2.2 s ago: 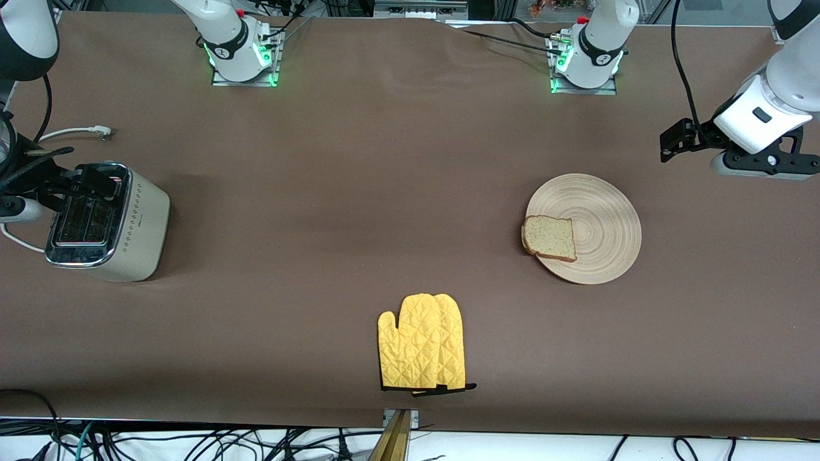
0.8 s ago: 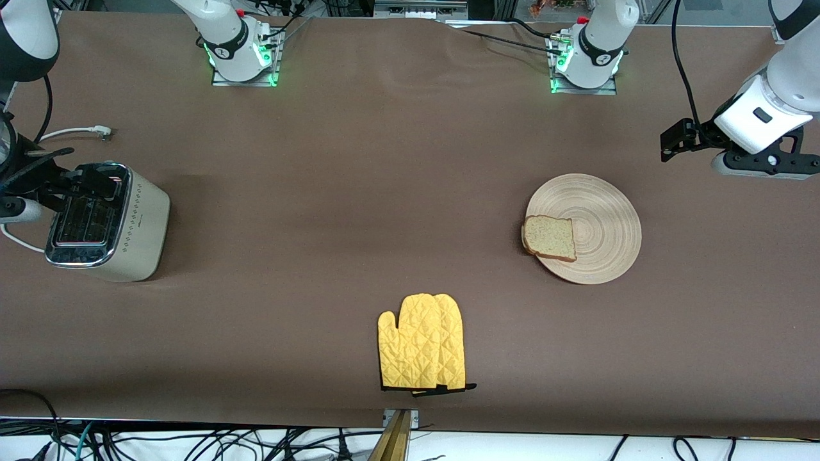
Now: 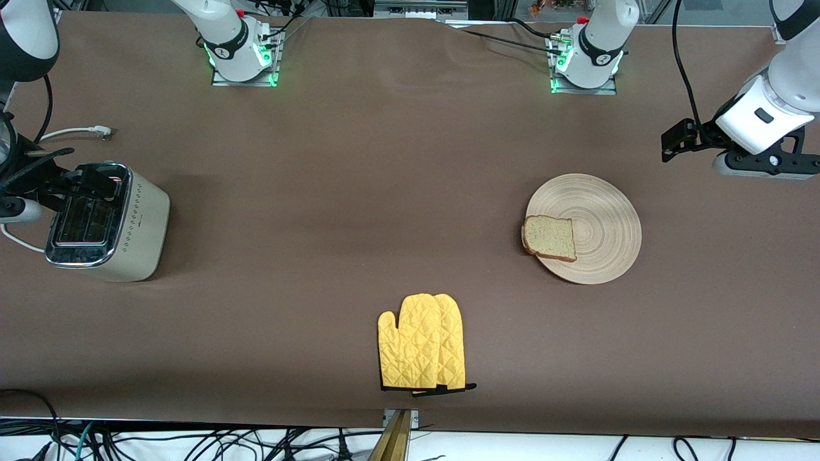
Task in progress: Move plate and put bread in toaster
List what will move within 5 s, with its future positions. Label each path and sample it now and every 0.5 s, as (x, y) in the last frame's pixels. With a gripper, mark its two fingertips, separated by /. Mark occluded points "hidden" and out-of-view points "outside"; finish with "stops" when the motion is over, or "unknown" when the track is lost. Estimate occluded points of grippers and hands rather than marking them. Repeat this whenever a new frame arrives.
robot's left gripper: (665, 157)/(716, 160) (666, 156)/(716, 159) (666, 156)/(716, 159) (673, 161)/(722, 163) (690, 180)/(726, 177) (684, 190)/(717, 195) (669, 202)/(693, 211) (657, 208)/(670, 220) (642, 212)/(648, 224) (630, 216)/(634, 227) (618, 222)/(618, 230)

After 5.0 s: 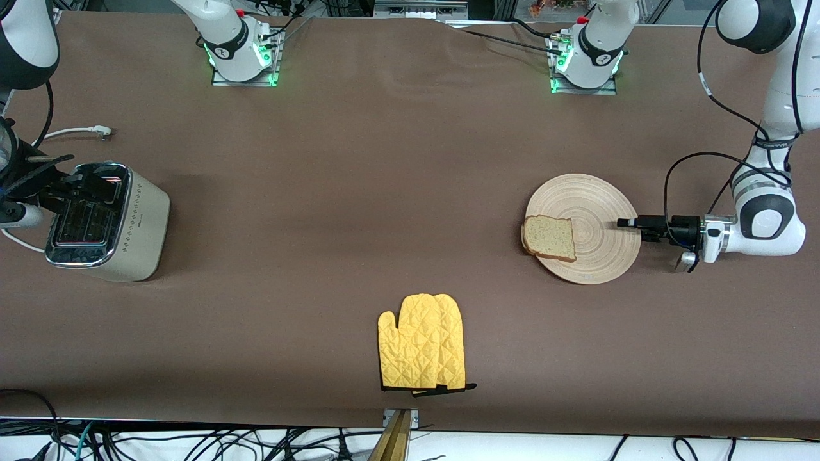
round wooden plate: (583, 228) (578, 228) (543, 235) (506, 240) (452, 229) (424, 221) stops
slice of bread: (550, 238) (542, 238) (505, 243) (468, 247) (415, 235) (388, 227) stops
robot's left gripper: (619, 222)/(619, 230) (613, 226)/(613, 227) (597, 232)/(597, 233) (542, 241)/(543, 242) (473, 235)/(475, 236) (460, 218)/(461, 219) (461, 218)/(466, 223) (533, 221)/(551, 240) (617, 187)/(654, 208) (646, 150)/(698, 157) (654, 157)/(706, 162)
robot's right gripper: (65, 209)/(115, 207) (66, 209)/(115, 207) (66, 209)/(116, 207) (66, 209)/(116, 207) (70, 211)/(119, 209) (67, 211)/(116, 209) (75, 213)/(123, 210) (122, 218)/(166, 213) (200, 223)/(234, 217) (281, 228)/(308, 225) (331, 226)/(356, 222)

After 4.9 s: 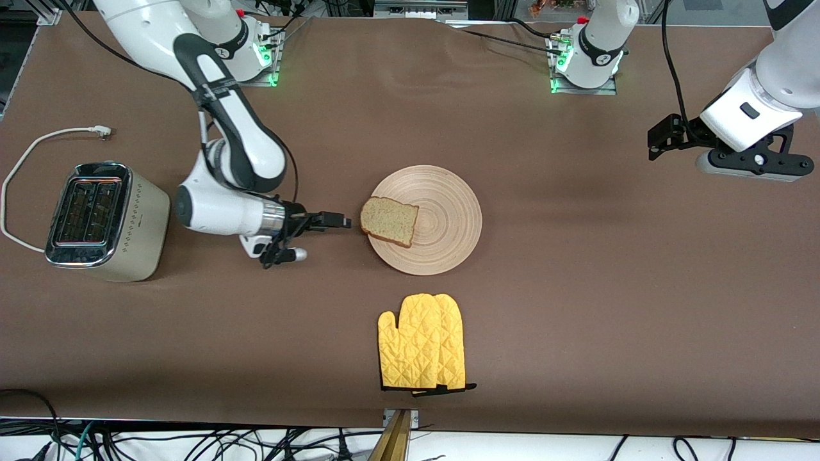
slice of bread: (389, 222) (389, 222) (389, 222) (389, 222) (389, 222) (390, 222) (393, 222) (393, 222) (390, 227) (325, 227) (211, 207)
robot's right gripper: (322, 227)/(347, 224) (345, 223)/(370, 220) (354, 219)/(378, 216) (364, 216)/(376, 214) (367, 216)/(374, 215) (359, 218)/(377, 215) (364, 219)/(373, 218) (368, 219)/(370, 218) (368, 221)/(370, 221) (320, 222)/(322, 221) (184, 207)/(186, 207)

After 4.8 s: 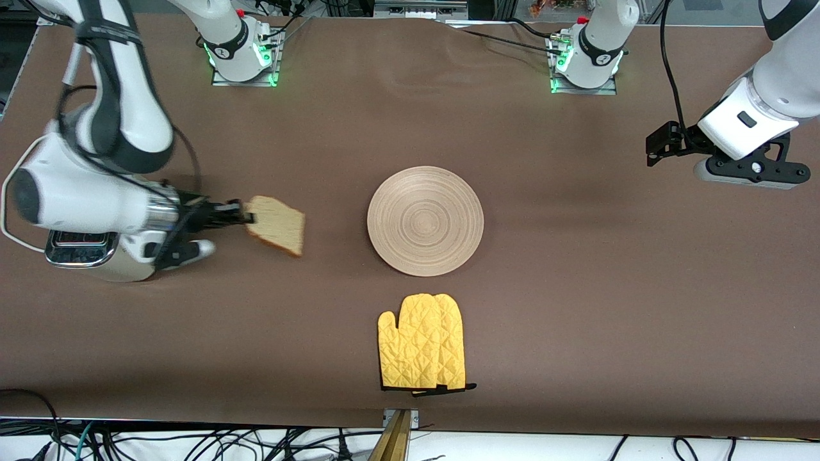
slice of bread: (274, 225) (148, 190) (49, 167) (29, 180) (45, 198) (54, 202) (61, 204) (64, 204) (62, 202) (55, 199) (48, 195)
robot's right gripper: (252, 219)/(254, 219) (116, 189)/(119, 189) (2, 148)/(6, 149) outside (16, 191)/(21, 192) (31, 197)/(35, 197) (38, 199)/(42, 199) (44, 196)/(48, 196) (37, 193)/(41, 193) (18, 185)/(22, 185) (7, 182)/(11, 182)

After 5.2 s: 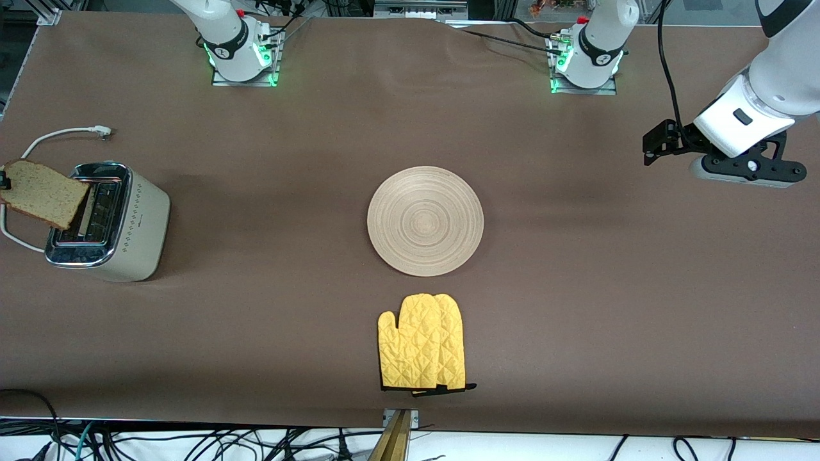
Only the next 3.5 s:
slice of bread: (45, 193) (51, 202) (63, 211) (67, 216) (69, 216) hidden (69, 216) (69, 216)
robot's right gripper: (5, 183)/(9, 183) (22, 198)/(26, 198) (42, 210)/(47, 210) (31, 215)/(68, 214) (36, 230)/(85, 225) (103, 240)/(151, 229) (105, 207)/(154, 214) (90, 190)/(137, 200)

